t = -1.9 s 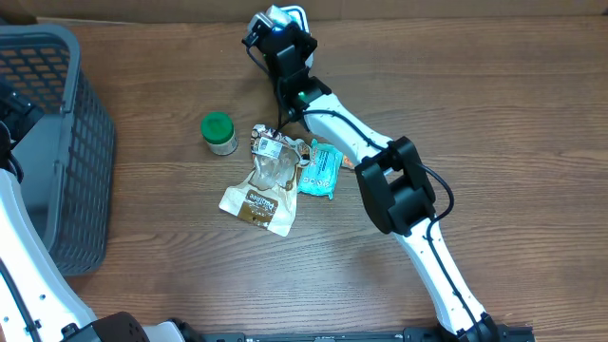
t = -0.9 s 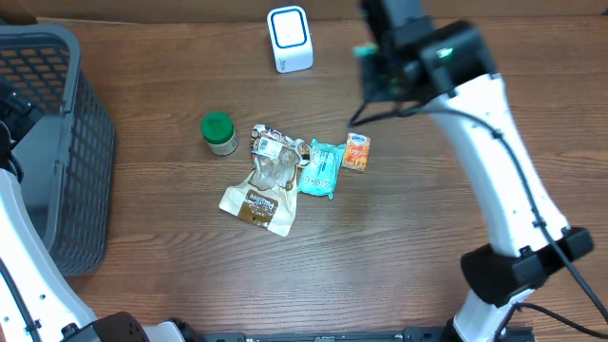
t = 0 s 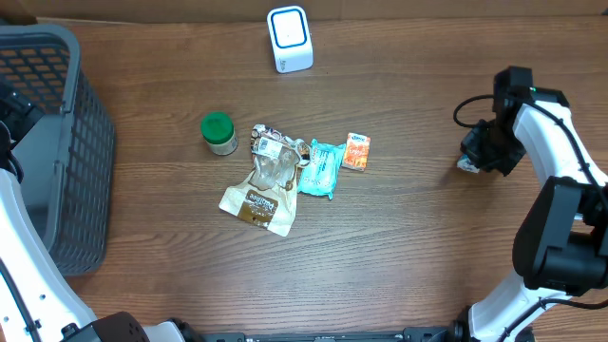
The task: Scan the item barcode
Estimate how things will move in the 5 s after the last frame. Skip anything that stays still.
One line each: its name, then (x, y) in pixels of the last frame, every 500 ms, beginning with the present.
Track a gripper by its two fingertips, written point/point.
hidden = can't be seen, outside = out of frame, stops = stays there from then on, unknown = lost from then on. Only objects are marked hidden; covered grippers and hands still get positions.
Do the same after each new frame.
small orange tissue pack: (356, 152) (356, 152) (356, 152) (356, 152) (355, 154) (349, 145) (336, 133) (337, 136) hidden hidden hidden
robot's right gripper: (477, 165)/(477, 165) (464, 164)/(488, 180) (381, 149)/(401, 159) (355, 157)/(366, 164) (356, 164)/(363, 167) (365, 176)/(366, 176) (338, 145)/(338, 145) (336, 142)/(336, 142) (396, 168)/(397, 169) (414, 174)/(415, 174) (372, 187)/(393, 182)

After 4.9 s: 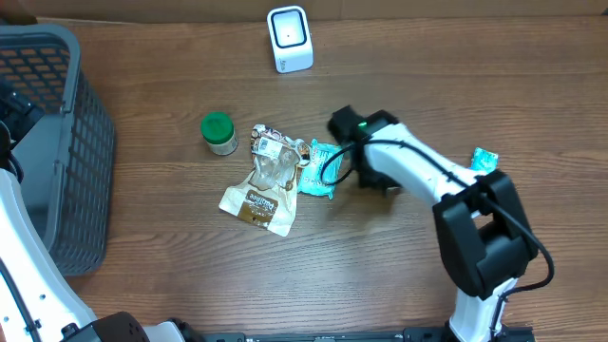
small orange tissue pack: hidden (387, 172) (387, 172) (387, 172) (365, 174) (365, 174) (365, 174) (364, 174) (346, 160) (321, 137) (315, 131)
robot's right gripper: (391, 180)/(404, 178) (338, 197)/(366, 188) (396, 136)/(415, 141) (406, 169)/(410, 170) (371, 176)/(375, 176) (377, 177)/(393, 184) (365, 181)/(380, 189) (366, 185)/(371, 188) (353, 184)/(354, 184) (328, 148)/(328, 148) (326, 143)/(326, 143)

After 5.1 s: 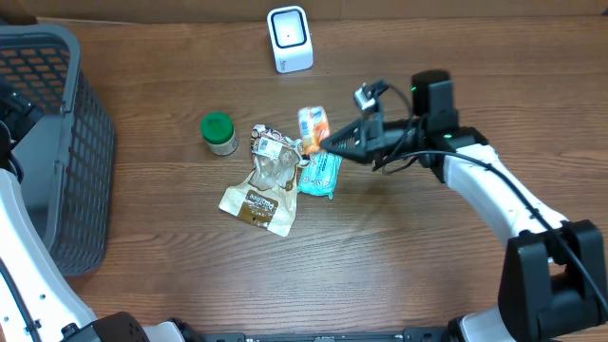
small orange tissue pack: (313, 129) (342, 160) (353, 16) hidden hidden hidden hidden (433, 122) (450, 147) (460, 167) (459, 170)
robot's right gripper: (322, 150)/(322, 150) (353, 175)/(353, 175) (365, 33)/(365, 33) (309, 13)/(309, 13) (304, 31)/(304, 31) (304, 30)/(304, 30) (292, 55)/(292, 55) (411, 105)/(411, 105) (459, 162)/(459, 162) (457, 163)/(485, 176) (398, 151)/(420, 161)

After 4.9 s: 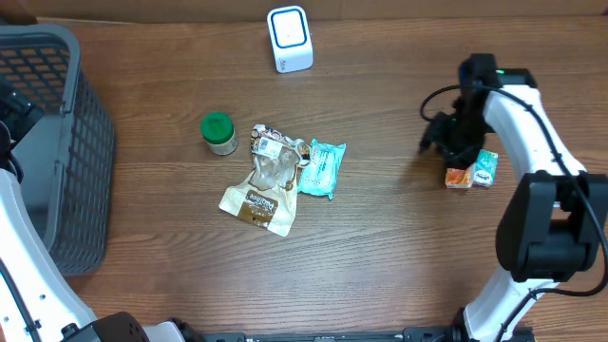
teal wet wipes packet: (321, 169) (321, 169) (321, 169) (328, 165) (341, 156) (343, 153) (341, 151) (339, 149) (346, 153) (369, 159) (370, 161)
robot's right gripper: (420, 153)/(443, 165) (336, 163)/(339, 164) (293, 177)/(294, 177) (300, 183)/(304, 184) (346, 185)/(353, 187) (374, 159)/(385, 164) (354, 150)/(372, 157) (356, 158)/(362, 160) (367, 169)/(367, 169) (381, 143)/(381, 143) (381, 143)/(406, 146)

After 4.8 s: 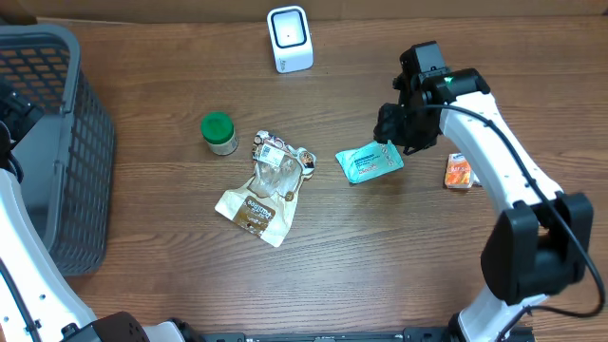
teal wet wipes packet: (370, 161) (370, 161) (370, 161) (360, 160) (389, 147) (409, 153) (405, 161) (397, 179) stops
robot's right gripper: (377, 138)/(400, 141) (389, 152)/(411, 155) (380, 159)/(398, 161) (380, 163)/(380, 163) (408, 150)/(408, 151) (429, 172)/(429, 172) (425, 169)/(425, 169) (366, 189)/(378, 186) (352, 163)/(379, 162) (404, 169)/(428, 179) (410, 171)/(432, 181)

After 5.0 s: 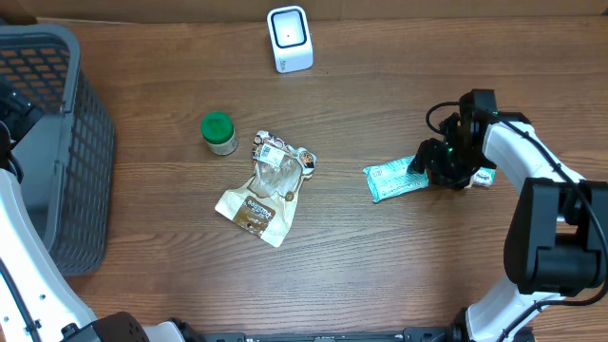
teal wet wipes packet: (397, 179) (386, 183) (375, 188) (387, 148) (360, 143) (338, 146) hidden hidden (296, 10) (312, 36) (334, 69)
robot's right gripper: (410, 171)/(432, 181) (404, 180)/(407, 182) (391, 184)/(393, 185) (407, 138)/(408, 138) (396, 151)/(398, 151) (339, 100)/(341, 99) (316, 3)/(318, 3) (303, 6)/(304, 5) (303, 6)/(303, 5) (297, 16)/(298, 15) (291, 16)/(292, 15)

